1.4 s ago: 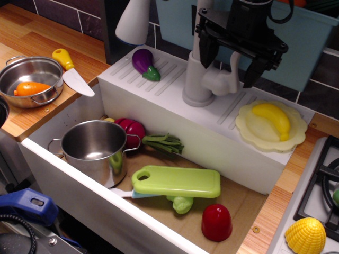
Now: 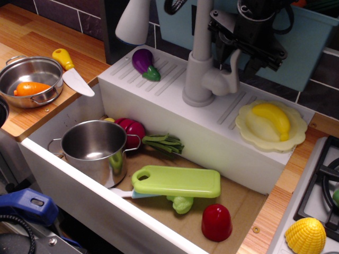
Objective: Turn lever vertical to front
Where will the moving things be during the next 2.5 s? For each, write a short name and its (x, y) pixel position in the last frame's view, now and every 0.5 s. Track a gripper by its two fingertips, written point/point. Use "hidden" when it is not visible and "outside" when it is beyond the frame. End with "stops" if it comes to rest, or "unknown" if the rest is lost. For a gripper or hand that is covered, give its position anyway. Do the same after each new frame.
gray faucet lever: (225, 78) (224, 79) (222, 80) (219, 84) (218, 87) hidden
black robot gripper: (220, 65)/(245, 78) (222, 67)/(240, 75) (221, 73)/(234, 78) (218, 82)/(231, 86) (216, 92)/(228, 96) (213, 98)/(226, 102)

